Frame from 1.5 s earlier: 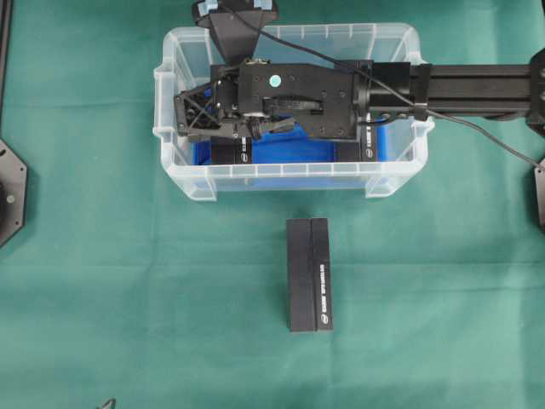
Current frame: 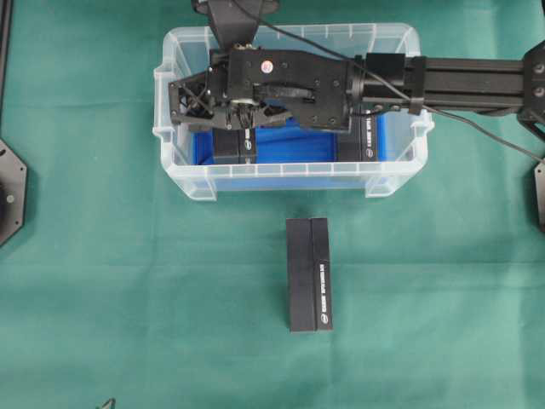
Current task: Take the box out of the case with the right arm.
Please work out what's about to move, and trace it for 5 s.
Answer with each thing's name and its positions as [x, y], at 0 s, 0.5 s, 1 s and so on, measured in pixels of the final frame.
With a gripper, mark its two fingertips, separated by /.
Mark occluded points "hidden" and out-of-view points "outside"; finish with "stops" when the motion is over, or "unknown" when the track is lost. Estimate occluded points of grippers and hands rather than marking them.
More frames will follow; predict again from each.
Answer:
black cardboard box: [233, 109] [227, 90] [220, 71] [220, 72] [220, 72] [220, 73] [220, 74] [219, 75] [219, 78] [216, 122] [225, 238]
robot's right gripper: [210, 108]/[254, 113] [199, 70]/[250, 76] [189, 53]/[245, 61] [189, 54]/[246, 62] [189, 54]/[245, 63] [189, 55]/[245, 63] [189, 56]/[245, 64] [189, 57]/[245, 65] [188, 61]/[244, 69] [180, 115]/[238, 121] [192, 230]/[252, 231]

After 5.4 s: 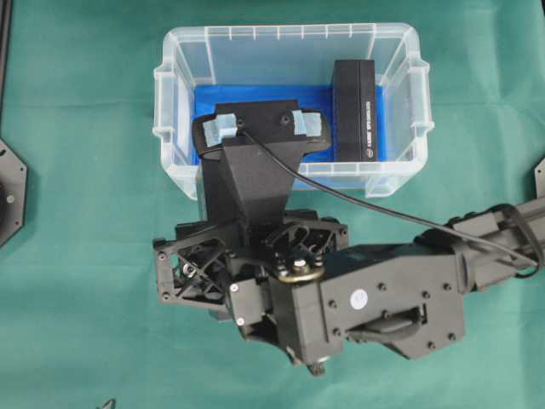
black cardboard box: [231, 240] [233, 247] [233, 261] [231, 269] [233, 275] stops
robot's right gripper: [201, 232]/[260, 234] [202, 244]/[261, 246] [211, 256]/[264, 258] [213, 266]/[257, 271] [212, 270]/[256, 275] [205, 267]/[263, 274] [203, 261]/[265, 267] [222, 243]/[289, 243] [338, 230]/[408, 231] [462, 210]/[528, 213] [465, 141]/[530, 139]

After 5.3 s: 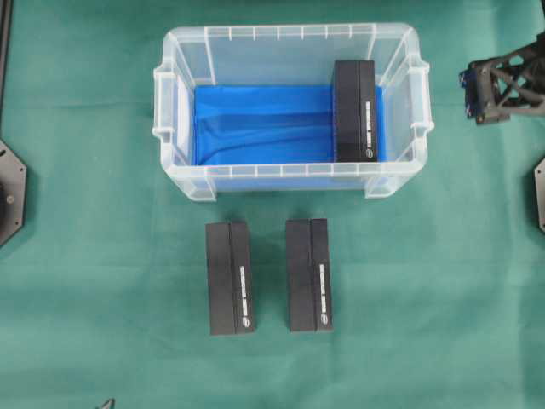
robot's right gripper: [468, 91]/[533, 89] [467, 84]/[531, 84] [412, 85]/[473, 86] [331, 89]/[393, 88] [334, 92]/[396, 91] [333, 92]/[396, 91] [333, 92]/[395, 91] [333, 93]/[395, 92] [332, 94]/[395, 92] [329, 97]/[390, 95] [330, 105]/[389, 105]

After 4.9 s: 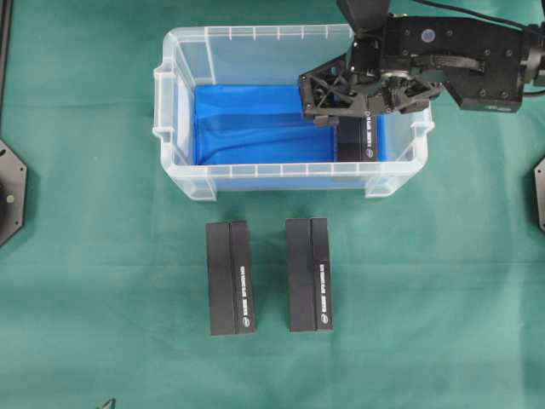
black cardboard box: [354, 114] [354, 114] [352, 114] [350, 114] [357, 106] [369, 90] [376, 80] [379, 78] [379, 79] [380, 80] [380, 96]
robot's right gripper: [329, 104]/[388, 104] [328, 120]/[383, 121] [332, 121]/[373, 124] [328, 120]/[369, 123] [335, 109]/[378, 111] [349, 73]/[398, 76] [353, 64]/[406, 66] [353, 64]/[406, 66] stops

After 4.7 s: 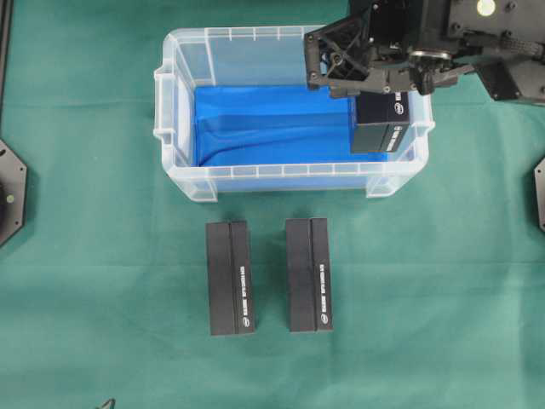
black cardboard box: [380, 80] [380, 107] [385, 178] [395, 230] [391, 249] [387, 259] [384, 270] [381, 280] stops
robot's right gripper: [352, 66]/[406, 68] [349, 78]/[402, 81] [364, 176]/[420, 180] [383, 237]/[440, 240] [377, 240]/[434, 243] [362, 267]/[410, 270] [365, 273]/[407, 277] [357, 272]/[416, 277] [365, 264]/[427, 272] [391, 232]/[463, 238] [445, 222]/[516, 230]

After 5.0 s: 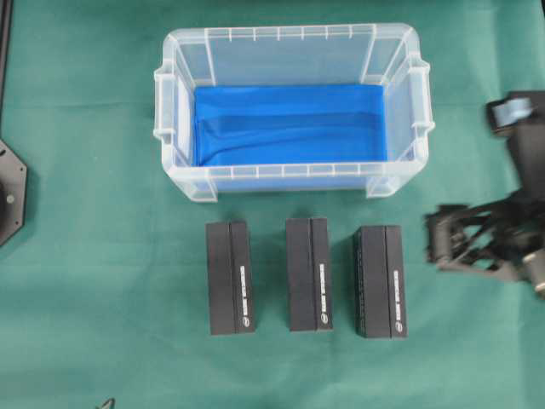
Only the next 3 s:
robot's right gripper: [448, 222]/[518, 229] [494, 210]/outside [491, 128]/outside [483, 83]/outside stops

